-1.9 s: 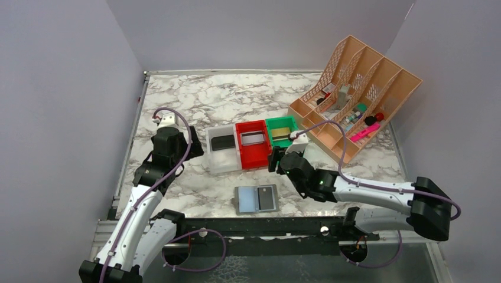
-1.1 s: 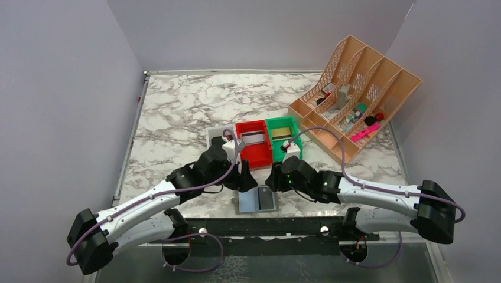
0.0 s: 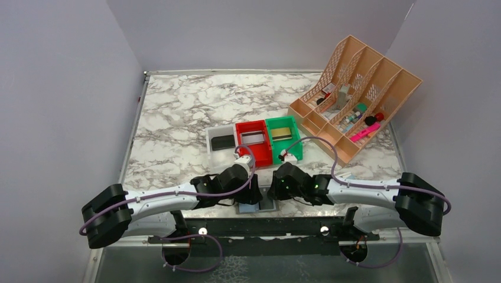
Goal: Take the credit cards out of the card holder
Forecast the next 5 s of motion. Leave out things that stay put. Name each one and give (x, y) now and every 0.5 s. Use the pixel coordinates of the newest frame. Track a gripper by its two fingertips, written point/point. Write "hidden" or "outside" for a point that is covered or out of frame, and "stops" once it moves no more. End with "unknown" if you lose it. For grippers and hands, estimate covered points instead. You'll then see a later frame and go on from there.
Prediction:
black credit card: (265, 198) (265, 198) (265, 198) (265, 198) (262, 198) (259, 197) (255, 198) (252, 198) (250, 197) stops
robot's left gripper: (253, 196)/(263, 198) (253, 199)/(261, 201) (255, 200)/(261, 201) (257, 201)/(261, 201) (257, 201)/(258, 201) (252, 199)/(252, 199) (248, 199)/(248, 199) stops
robot's right gripper: (268, 193)/(272, 193) (268, 194)/(271, 194) (274, 197)/(277, 197) (271, 199)/(274, 198) (270, 198)/(271, 198) (268, 197)/(269, 197) (268, 196)/(269, 195) (259, 199)/(264, 198) (254, 195)/(258, 195) stops

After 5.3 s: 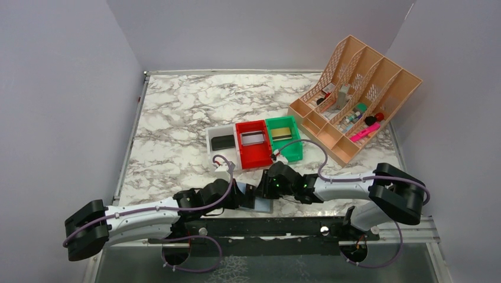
black credit card: (247, 195) (248, 191) (246, 184) (240, 173) (240, 160) (248, 162) (253, 164) stops
robot's left gripper: (247, 198)/(247, 198) (246, 195)/(246, 195) (244, 185)/(244, 185) (243, 177)/(243, 177) (238, 161)/(238, 161) (246, 167)/(246, 167) (250, 167)/(250, 167) (251, 167)/(251, 167) (251, 168)/(251, 168) (251, 167)/(251, 167) (246, 169)/(252, 171)
robot's right gripper: (255, 193)/(260, 193) (257, 193)/(267, 192) (261, 191)/(272, 188) (260, 176)/(274, 173) (263, 166)/(276, 164) (260, 166)/(268, 164) (258, 167)/(260, 165) stops

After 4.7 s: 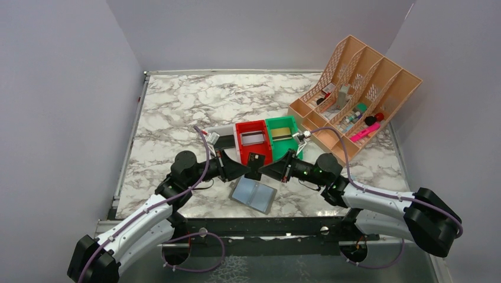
black credit card: (255, 167) (255, 165) (257, 163) (243, 147) (228, 139) (223, 142) hidden hidden hidden hidden (222, 142)
robot's left gripper: (250, 168)/(251, 169) (238, 162)/(251, 166) (209, 152)/(231, 153) (182, 150)/(207, 147) (176, 150)/(201, 145) (164, 149)/(188, 141) (166, 149)/(189, 141) stops
robot's right gripper: (259, 169)/(259, 169) (260, 168)/(260, 168) (260, 167)/(260, 167) (247, 150)/(247, 150) (232, 141)/(232, 141) (227, 137)/(227, 137) (228, 137)/(228, 136) (227, 140)/(228, 138) (225, 141)/(227, 138) (223, 143)/(227, 138) (222, 145)/(227, 139)

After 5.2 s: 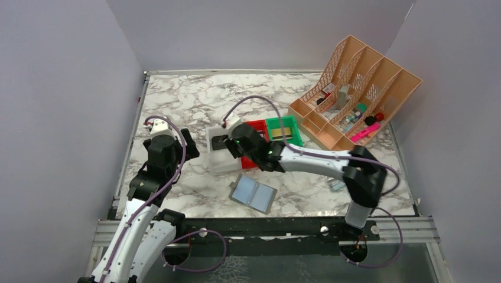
robot's left gripper: (170, 149)/(193, 142) (209, 153)/(224, 152) (232, 184)/(245, 184) (233, 187)/(243, 187) (238, 198)/(244, 198) (243, 207)/(248, 208) (236, 200)/(247, 201) (238, 201)/(242, 202) stops
robot's right gripper: (229, 144)/(237, 137) (262, 170)/(275, 168) (271, 175)/(282, 175) (264, 185)/(275, 184) (259, 190)/(269, 188) (264, 193)/(275, 191) (264, 192)/(274, 191) (263, 192)/(271, 190) (261, 190)/(270, 189) (261, 190)/(266, 189) (257, 187)/(262, 187)

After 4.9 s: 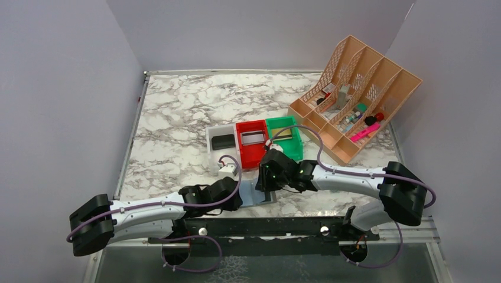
robot's left gripper: (240, 202)/(242, 202) (240, 202)/(243, 202) (240, 203)/(243, 203) (240, 203)/(243, 203) (240, 203)/(243, 204) (241, 203)/(243, 204) (241, 202)/(244, 203) (236, 199)/(242, 200) (233, 196)/(241, 197) (247, 190)/(254, 192) (237, 198)/(245, 199)
robot's right gripper: (257, 187)/(262, 187) (259, 189)/(267, 188) (263, 189)/(272, 188) (261, 190)/(270, 189) (259, 191)/(267, 189) (257, 189)/(266, 187) (245, 193)/(254, 190) (242, 192)/(251, 190) (252, 186)/(261, 185) (257, 184)/(266, 183) (253, 186)/(262, 185)

